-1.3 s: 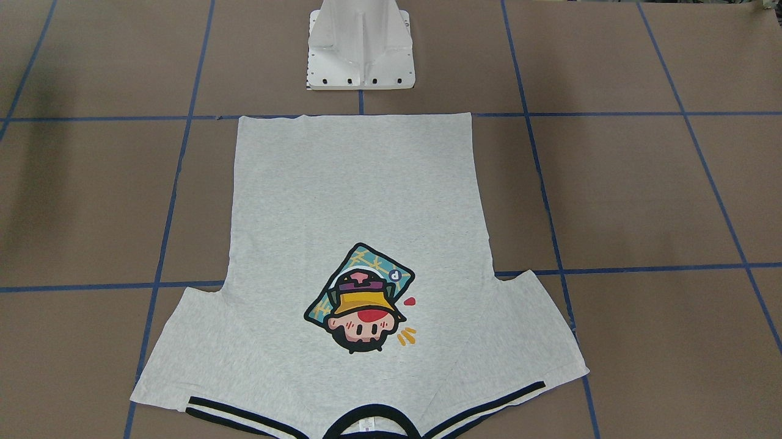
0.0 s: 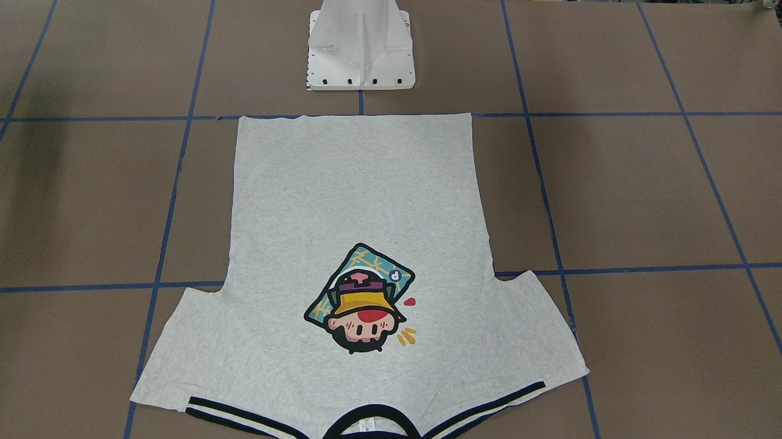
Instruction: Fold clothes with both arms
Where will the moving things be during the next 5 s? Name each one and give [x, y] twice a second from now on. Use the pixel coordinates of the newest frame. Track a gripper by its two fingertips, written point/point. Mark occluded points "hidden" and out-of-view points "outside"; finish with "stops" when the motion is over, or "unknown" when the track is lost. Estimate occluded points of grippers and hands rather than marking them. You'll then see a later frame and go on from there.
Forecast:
robot's right gripper: outside outside [82, 340]/[24, 360] [162, 371]/[118, 380] [164, 382]/[126, 385] [159, 388]/[124, 390] [163, 394]/[131, 396] [160, 395]/[129, 396] [146, 398]/[140, 398] [144, 401]/[143, 401] [195, 386]/[195, 386]

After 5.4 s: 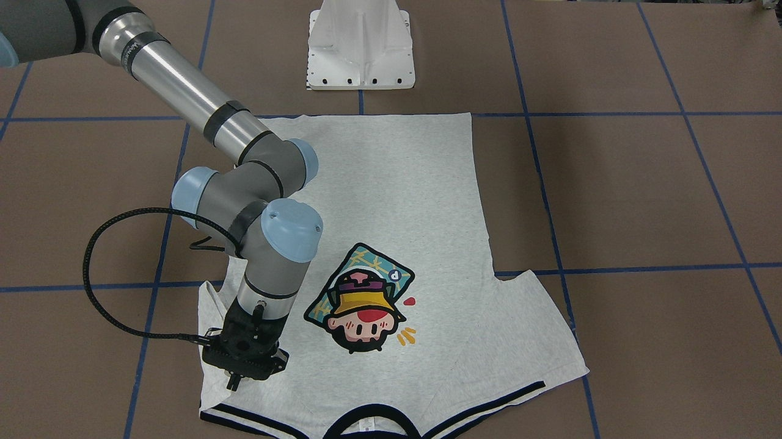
robot's left gripper: outside outside outside outside outside/[752, 251] [688, 330]/[649, 324] [627, 356]/[596, 355] [600, 362]/[574, 361] [585, 362]/[561, 362] [574, 363]/[566, 363] [563, 363]/[562, 363]
robot's right gripper: [234, 386]/[233, 386] [262, 398]/[261, 397] [281, 401]/[258, 393] [248, 391]/[184, 387] [56, 344]/outside outside outside stops

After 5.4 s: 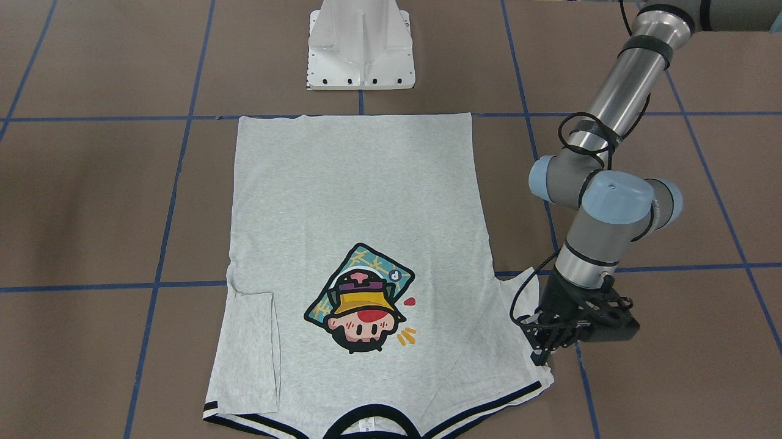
robot's left gripper: [537, 362]/[537, 362] [467, 362]/[466, 362] [451, 364]/[447, 365] [463, 330]/[422, 328] [479, 249]/[433, 239] [486, 158]/[448, 147] [473, 124]/[448, 120] [469, 123]/[451, 123] [477, 123]/[459, 124] stops
robot's right gripper: outside outside outside outside [136, 201]/[82, 208] [218, 132]/[176, 135] [230, 107]/[196, 109] [237, 101]/[203, 103] stops

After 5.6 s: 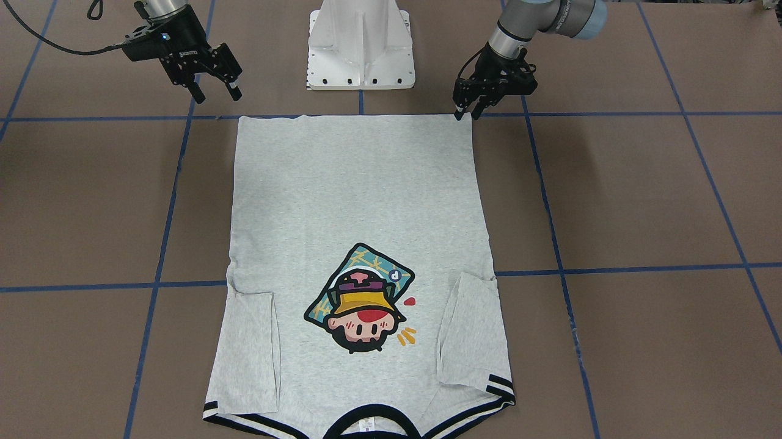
robot's left gripper: [472, 120]/[456, 120] [471, 119]/[455, 119] [469, 119]/[455, 119] [468, 120]/[456, 120] [463, 121]/[460, 121] [461, 119]/[460, 119] [453, 110]/[452, 110] stops
robot's right gripper: [238, 101]/[204, 103] [238, 101]/[204, 103] [238, 101]/[204, 103] [239, 101]/[205, 103] [238, 101]/[204, 103] [238, 101]/[204, 103] [234, 109]/[209, 107] [243, 120]/[224, 113] [249, 123]/[231, 116] [251, 123]/[233, 116] [258, 126]/[240, 121]

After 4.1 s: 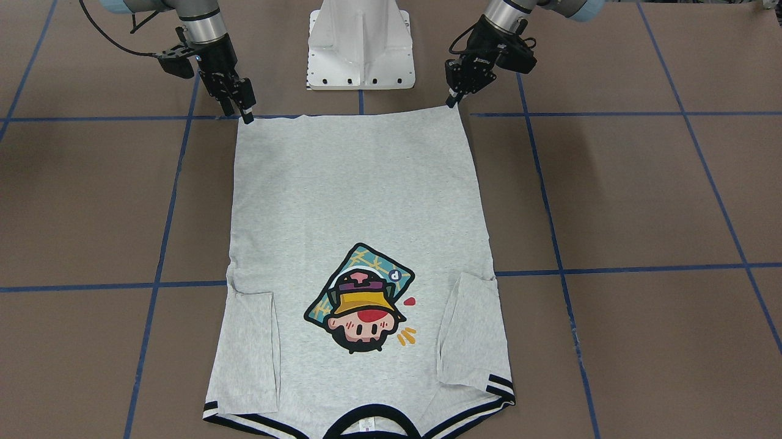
grey cartoon T-shirt: [359, 289] [359, 289] [359, 289] [359, 288] [359, 286] [360, 249] [361, 218] [363, 250] [364, 271] [365, 275] [365, 280]
robot's left gripper: [449, 108]/[448, 108] [451, 110]/[450, 110] [452, 110]/[451, 110] [453, 111]/[452, 111] [455, 102]/[454, 102] [468, 34]/[467, 34] [450, 83]/[449, 83] [479, 169]/[478, 169] [495, 256]/[494, 256] [508, 296]/[507, 297] [516, 306]/[515, 306]
robot's right gripper: [250, 124]/[232, 116] [252, 123]/[234, 117] [258, 127]/[241, 121] [251, 127]/[249, 126] [247, 111]/[246, 111] [227, 46]/[226, 45] [254, 76]/[253, 76] [259, 157]/[258, 157] [249, 226]/[247, 225] [237, 276]/[236, 276] [222, 295]/[220, 294]

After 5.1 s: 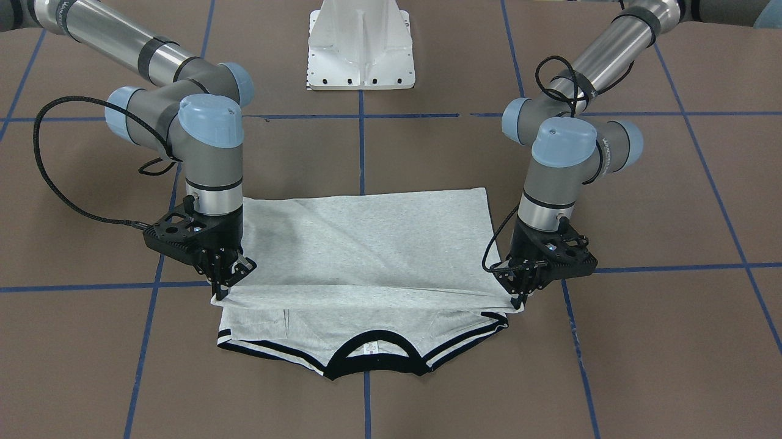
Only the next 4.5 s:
grey cartoon T-shirt: [365, 280] [365, 280] [365, 280] [365, 280] [365, 280] [365, 280] [365, 280] [365, 280] [390, 285] [426, 292]
robot's left gripper: [517, 306]/[515, 306] [519, 308]/[517, 308] [535, 295]/[493, 291] [534, 238]/[491, 229] [512, 207]/[478, 200] [488, 197]/[466, 193] [485, 196]/[466, 193] [477, 196]/[477, 196] [488, 193]/[488, 193] [562, 243]/[562, 243]
robot's right gripper: [221, 297]/[220, 296] [220, 310]/[218, 309] [231, 320]/[193, 306] [233, 312]/[186, 299] [234, 309]/[187, 297] [234, 308]/[187, 296] [237, 305]/[190, 293] [239, 300]/[193, 288] [240, 295]/[194, 284] [241, 291]/[195, 280]

